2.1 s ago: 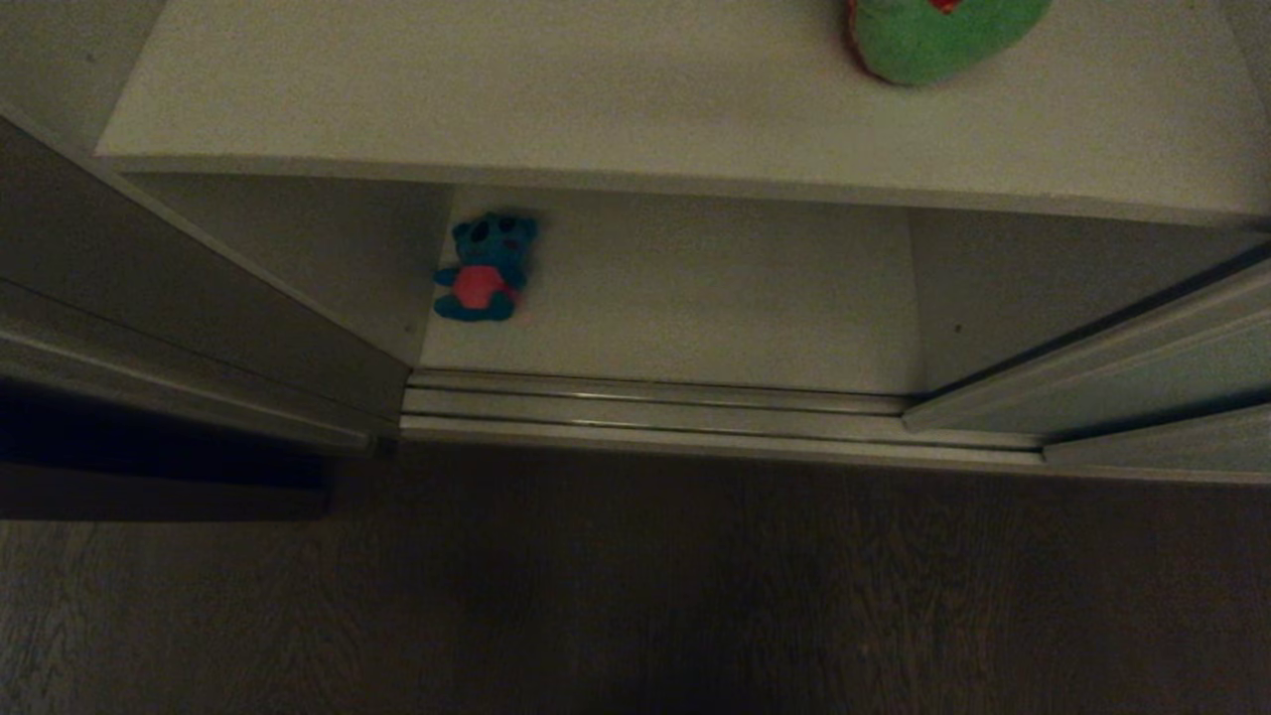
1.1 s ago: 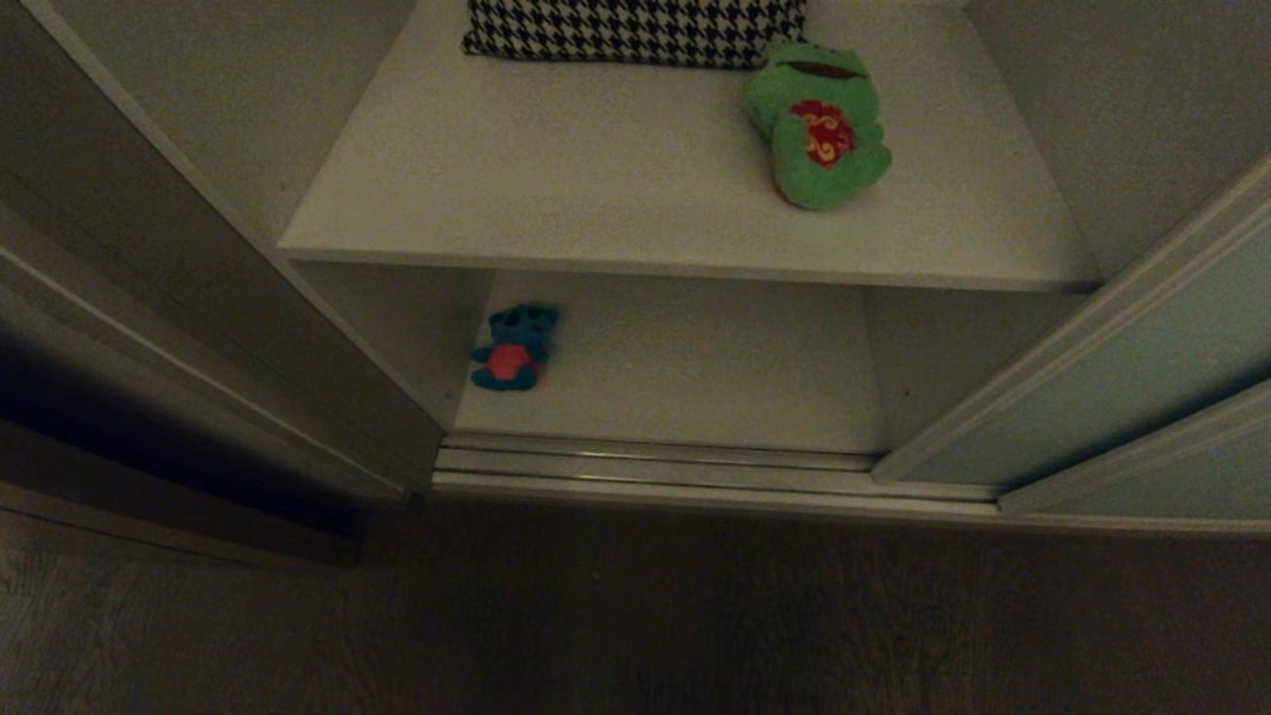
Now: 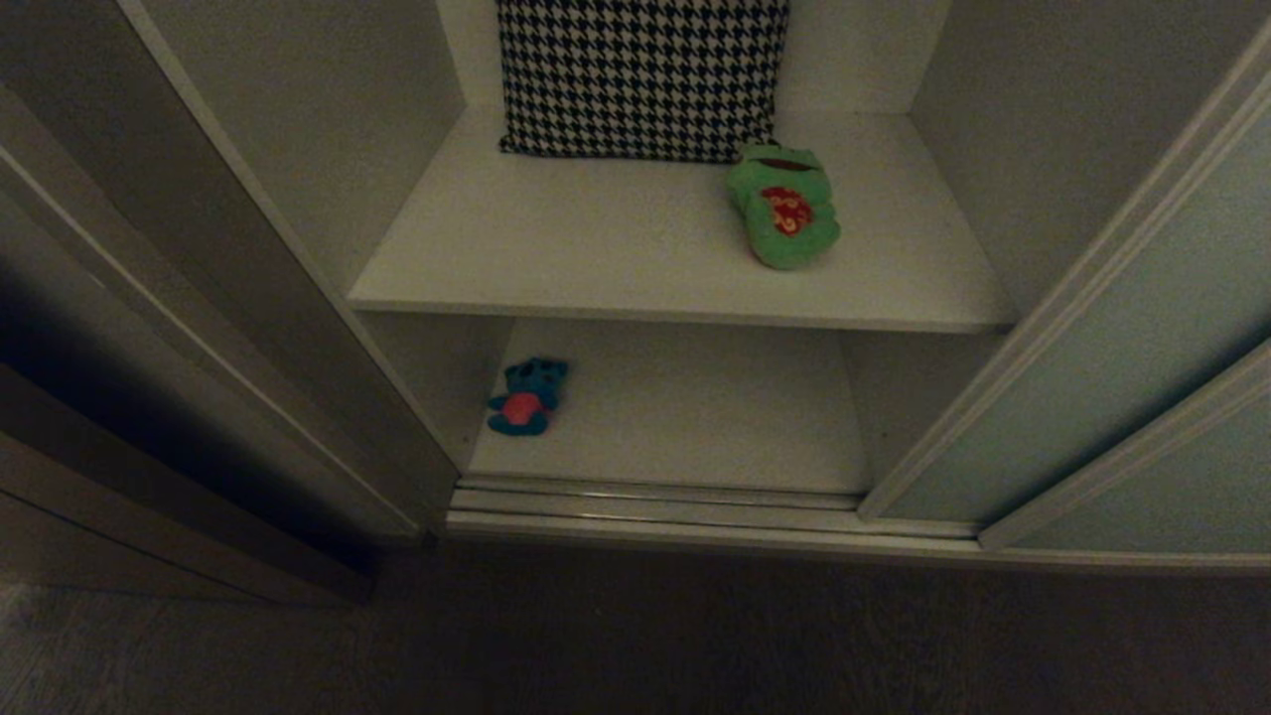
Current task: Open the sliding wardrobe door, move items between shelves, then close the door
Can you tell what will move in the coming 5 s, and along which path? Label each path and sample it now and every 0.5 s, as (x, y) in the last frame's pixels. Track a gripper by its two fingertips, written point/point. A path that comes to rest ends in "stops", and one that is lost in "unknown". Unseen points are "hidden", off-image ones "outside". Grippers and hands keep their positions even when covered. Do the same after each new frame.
green frog plush toy: (784, 205) (781, 208) (842, 208) (909, 207) (965, 207) (994, 207) (1023, 207) stops
robot's right gripper: outside outside outside outside outside outside outside outside outside outside (1228, 228)/(1238, 227)

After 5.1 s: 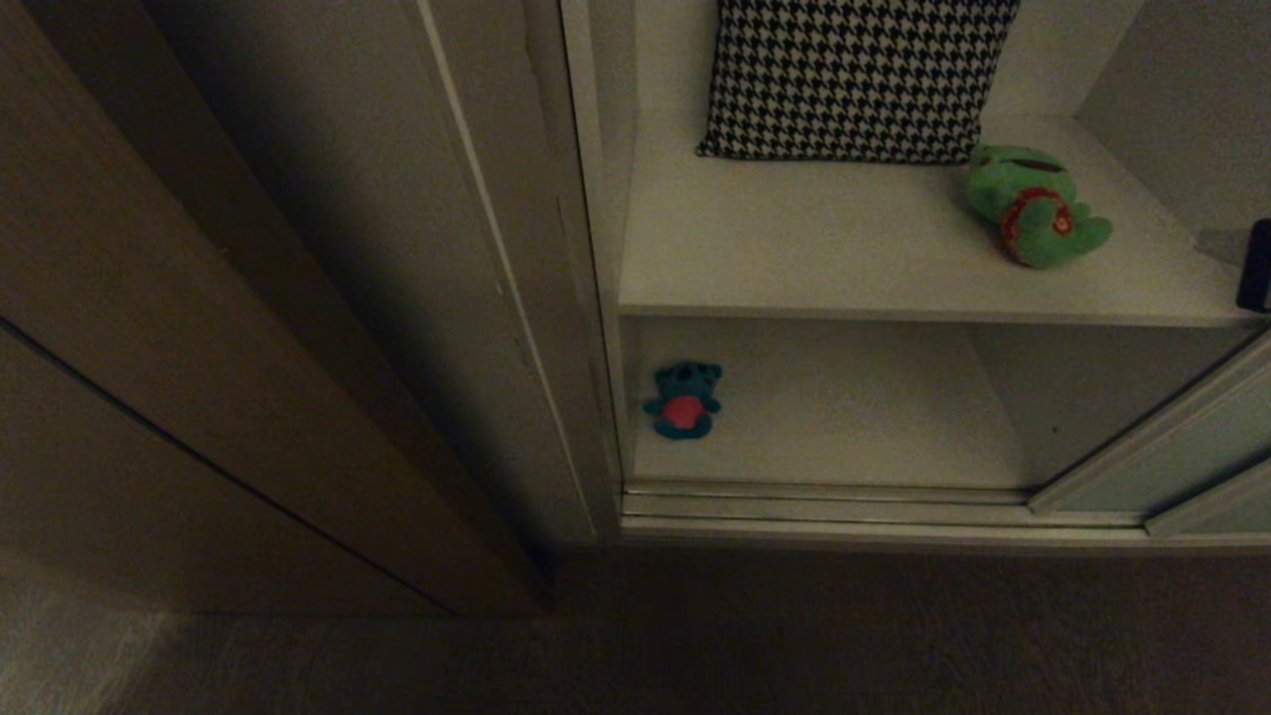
green frog plush toy: (1031, 207) (1031, 207) (1031, 207) (1031, 205) (1031, 202) (1039, 198) (1055, 194) (1123, 260) (1224, 371) (1236, 624) (1216, 693)
robot's right gripper: (1203, 224)/(1225, 222) (1073, 235)/(1150, 228) (1018, 212)/(1107, 202) (1004, 198)/(1096, 185) (997, 194)/(1092, 178) (1013, 197)/(1059, 190) (1054, 182)/(1063, 180) (1122, 193)/(1133, 191) outside outside outside

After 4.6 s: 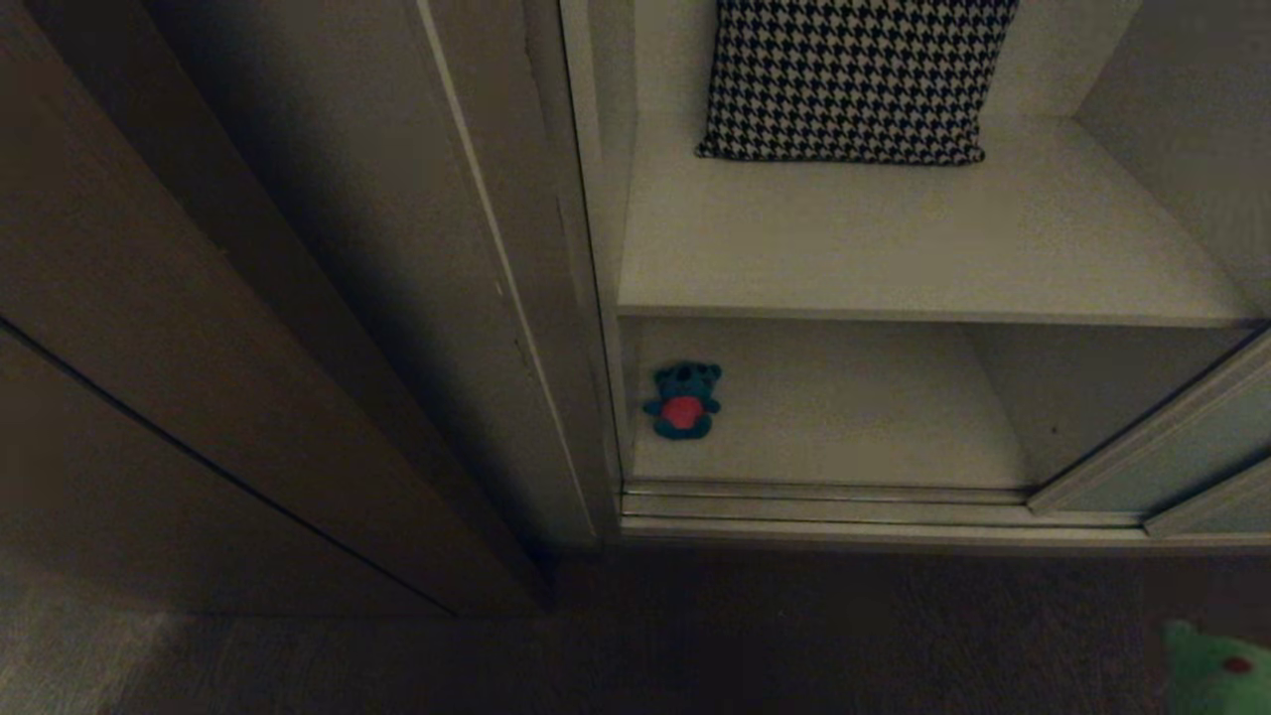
green frog plush toy: (1231, 685) (1213, 695) (1201, 683) (1183, 680) (1221, 665) stops

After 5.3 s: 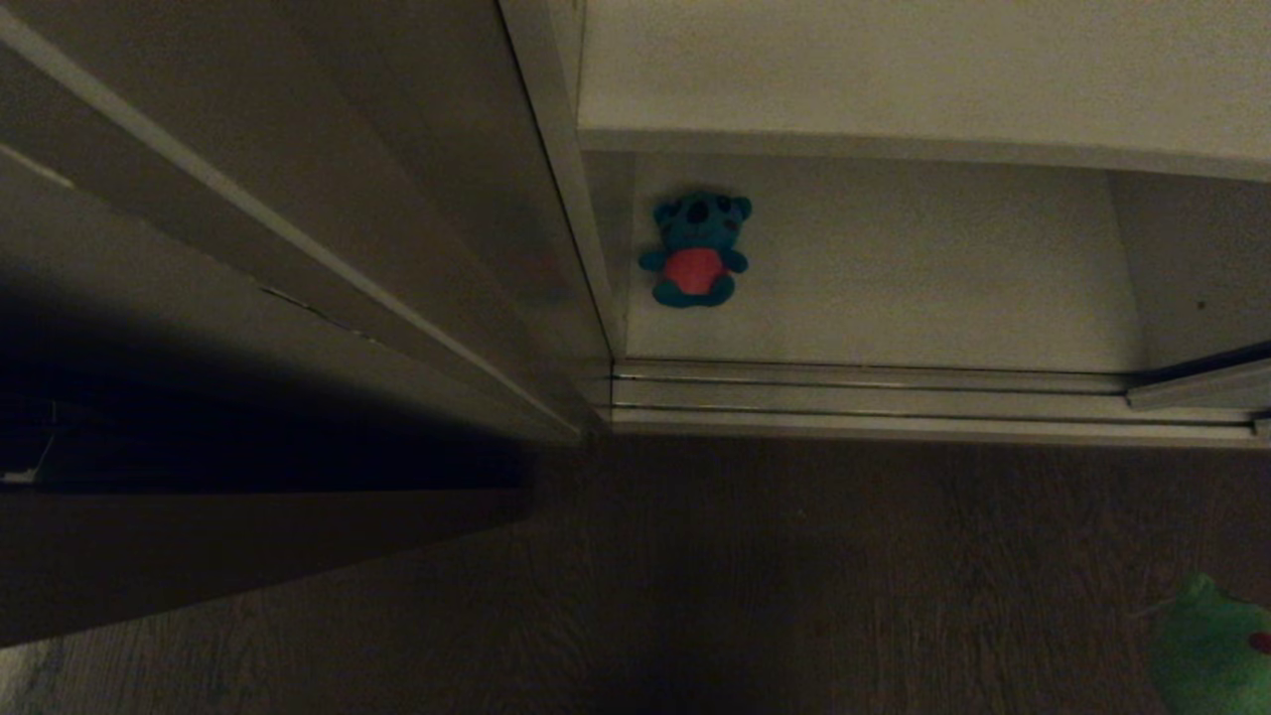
green frog plush toy: (1221, 665) (1224, 662) (1226, 658) (1204, 630) (1136, 550) (1093, 458) (1049, 366) (1017, 289) (1025, 277) stops
robot's right gripper: outside outside outside outside (1146, 514)/(1156, 514) (1073, 386)/(1082, 387) (1034, 321)/(1042, 321) (1018, 288)/(1026, 288) (1029, 280)/(1036, 279) (1036, 276)/(1052, 276) (1004, 281)/(1065, 278)

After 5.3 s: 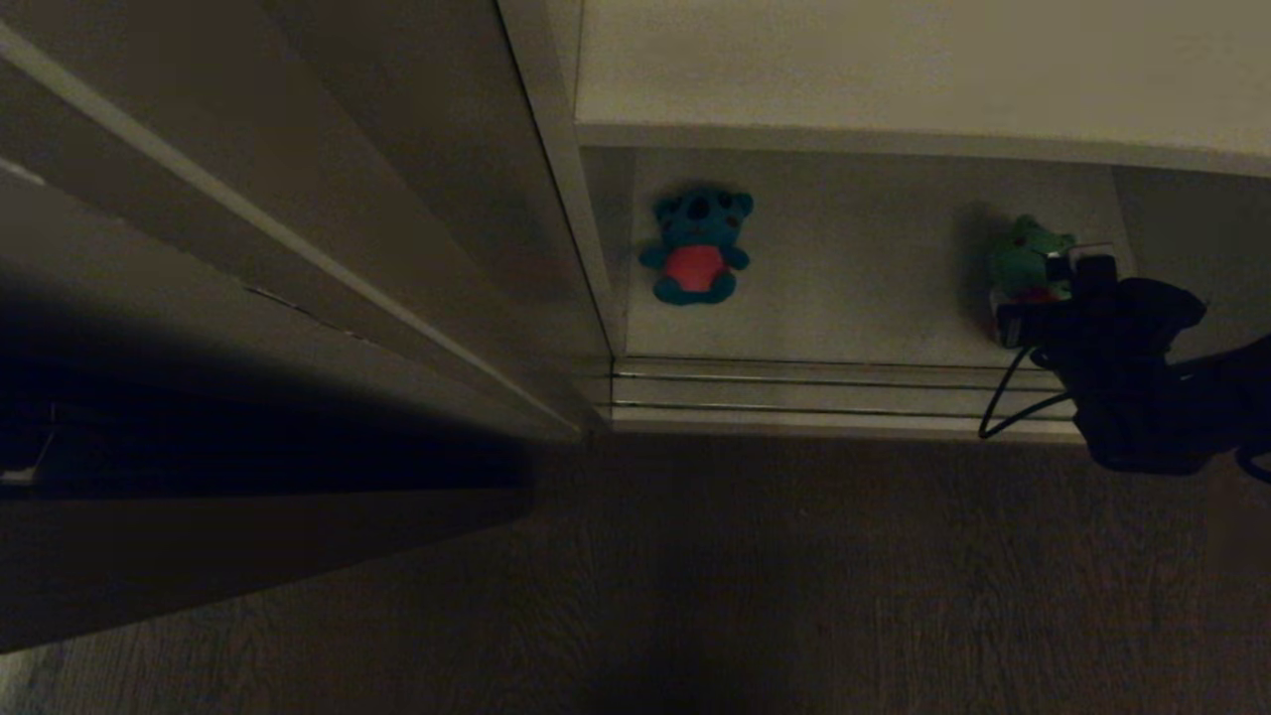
green frog plush toy: (1033, 284) (1033, 285) (1033, 287) (1033, 288) (1033, 288) (1033, 288) (1033, 288) (1033, 288) (1029, 291) (1006, 313) (976, 346)
robot's right gripper: (992, 287)/(1064, 284) (1006, 291)/(1072, 287) (1056, 320)/(1057, 319) (1106, 439)/(1108, 438) (1235, 600)/(1238, 600) outside outside stops

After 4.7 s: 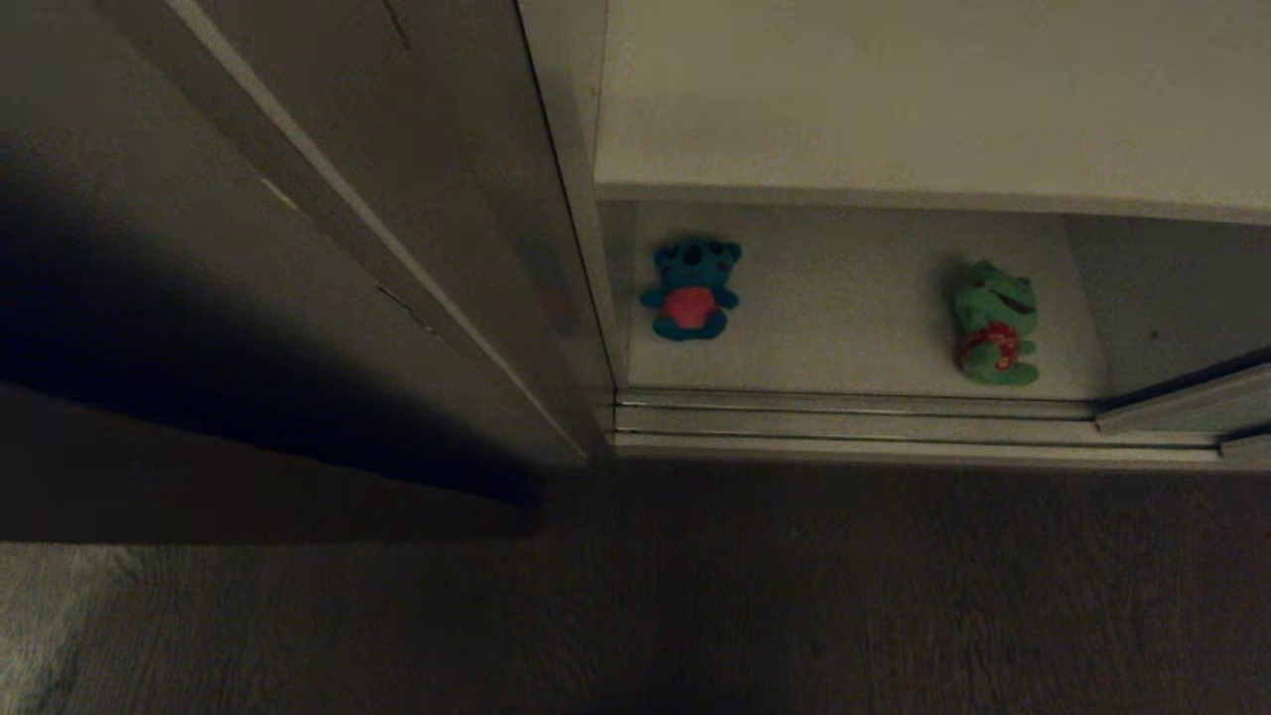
green frog plush toy: (995, 324) (967, 357) (945, 389) (929, 419) (926, 423) (925, 425) (906, 427) (862, 430) (811, 432) (767, 431) (767, 435)

